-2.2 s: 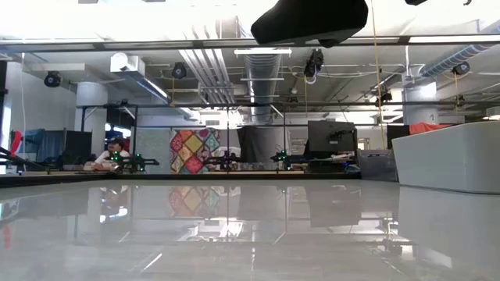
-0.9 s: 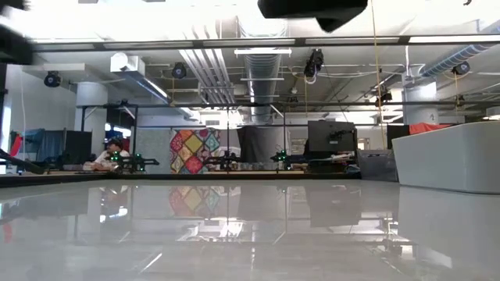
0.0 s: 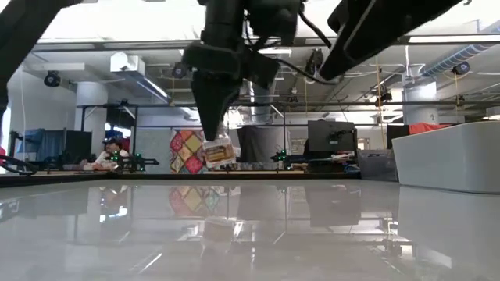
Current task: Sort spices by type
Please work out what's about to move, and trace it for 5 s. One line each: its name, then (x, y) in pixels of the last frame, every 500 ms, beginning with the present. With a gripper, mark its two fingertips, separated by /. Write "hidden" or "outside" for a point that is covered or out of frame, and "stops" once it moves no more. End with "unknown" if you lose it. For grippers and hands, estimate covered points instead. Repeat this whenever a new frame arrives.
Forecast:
small glass spice jar with orange label: (218, 148) (239, 161) (242, 165) (244, 169) (245, 170) (245, 170) (245, 170) (245, 170) (251, 157) hidden hidden
robot's left gripper: (209, 139)/(206, 138) (230, 153)/(229, 152) (235, 155)/(233, 154) (211, 104)/(206, 97) (189, 100)/(183, 90) (156, 134)/(147, 127) (155, 148)/(147, 141) (152, 167)/(144, 165) (151, 129)/(141, 125) (144, 97)/(137, 95) (141, 95)/(138, 95)
robot's right gripper: (347, 58)/(324, 75) (401, 82)/(369, 95) (391, 81)/(364, 94) (333, 88)/(319, 97) (243, 73)/(237, 85) (237, 114)/(231, 119) (246, 145)/(231, 147) (245, 161)/(233, 162) (246, 165)/(238, 165) (299, 113)/(290, 113) (370, 117)/(370, 114)

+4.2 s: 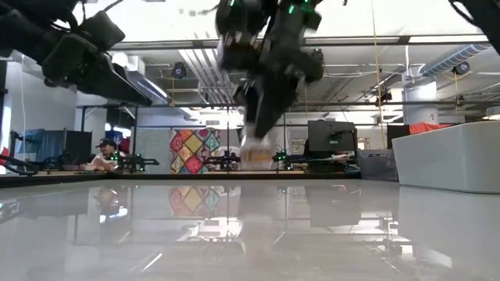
robot's left gripper: (151, 106)/(144, 104) (143, 91)/(139, 90) (141, 95)/(139, 96) (137, 98)/(135, 99) (136, 91)/(133, 92) (134, 96)/(131, 96) stops
robot's right gripper: (254, 145)/(246, 147) (336, 113)/(330, 110) (382, 123)/(386, 119) (395, 139)/(401, 134) (399, 147)/(402, 143) (398, 156)/(400, 152) (402, 151)/(403, 148) (405, 151)/(405, 148) (407, 156)/(405, 153) stops

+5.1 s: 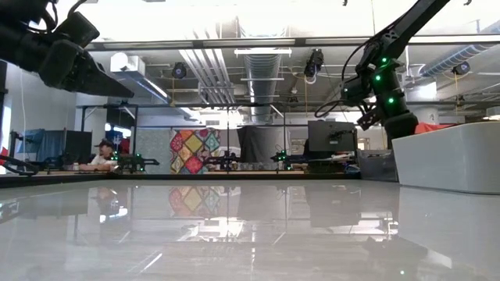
robot's left gripper: (133, 96)/(131, 95) (134, 92)/(131, 91) (135, 88)/(129, 80) (133, 86)/(125, 76) (134, 86)/(127, 76) (135, 86)/(129, 77) (135, 87)/(129, 77) (135, 87)/(129, 78) (135, 87)/(129, 78) (137, 81)/(131, 70) (143, 81)/(137, 68)
robot's right gripper: (407, 156)/(405, 152) (401, 143)/(400, 139) (384, 153)/(394, 151) (389, 158)/(400, 156) (382, 150)/(393, 148) (385, 149)/(394, 147) (388, 152)/(399, 148) (391, 156)/(402, 152) (392, 153)/(403, 148) (327, 121)/(337, 122) (273, 87)/(275, 91)

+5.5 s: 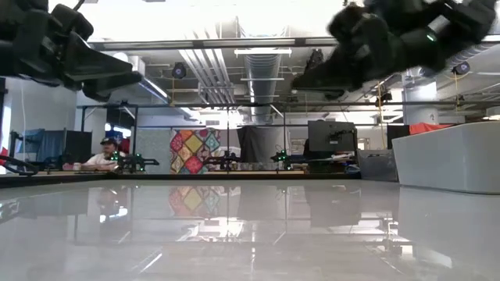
robot's left gripper: (141, 80)/(132, 71) (137, 75)/(136, 75) (141, 84)/(141, 84) (140, 88)/(140, 88) (128, 78)/(128, 78) (131, 80)/(131, 80) (133, 84)/(133, 84) (133, 87)/(133, 87) stops
robot's right gripper: (286, 88)/(286, 88) (340, 73)/(340, 73) (364, 47)/(364, 47) (387, 35)/(387, 35) (402, 68)/(401, 68) (400, 74)/(400, 74) stops

